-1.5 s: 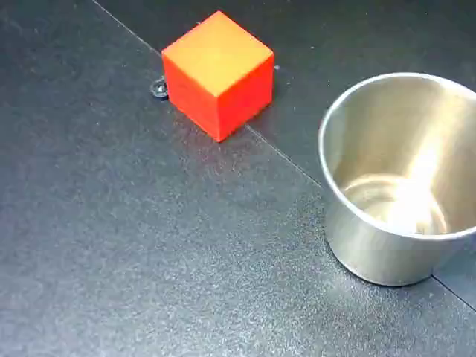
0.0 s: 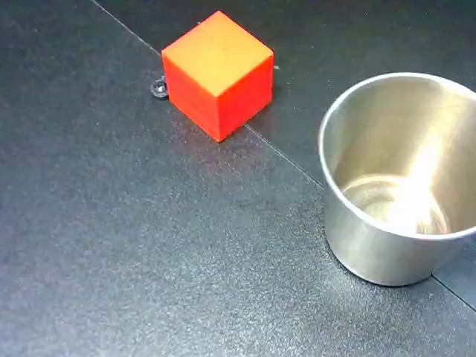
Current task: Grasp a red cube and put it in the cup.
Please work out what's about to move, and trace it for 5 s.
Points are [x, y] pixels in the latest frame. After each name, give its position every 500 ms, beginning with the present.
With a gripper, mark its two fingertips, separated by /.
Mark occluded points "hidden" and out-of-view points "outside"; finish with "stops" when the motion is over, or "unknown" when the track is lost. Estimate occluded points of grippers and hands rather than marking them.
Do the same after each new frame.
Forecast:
red cube: [218, 76] [218, 76] [218, 76] [218, 76] [218, 76] [218, 76] [218, 76] [218, 76] [218, 76] [236, 65] hidden
green gripper: outside outside outside outside outside outside [133, 48]/[274, 3] [123, 97]/[273, 37] [138, 125]/[275, 59] [184, 111]/[275, 55] outside

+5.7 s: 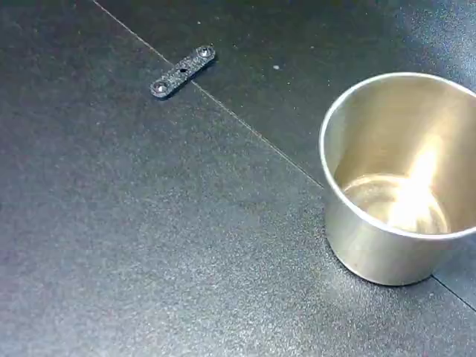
red cube: hidden [467, 1] [415, 71] [413, 100] [423, 101] [459, 103] [463, 104] [465, 104] [415, 170] [390, 202] [390, 202]
steel cup: [403, 177] [403, 177] [403, 177] [403, 177] [403, 177] [403, 177] [403, 177] [403, 177] [392, 181] [387, 183] [387, 183]
green gripper: outside [431, 32]/[475, 0] [363, 134]/[437, 73] [363, 160]/[435, 98] [375, 161]/[445, 99] [413, 162]/[475, 100] [417, 163]/[475, 101] [418, 163]/[475, 101] [396, 187]/[475, 106] [410, 133]/[475, 54] outside

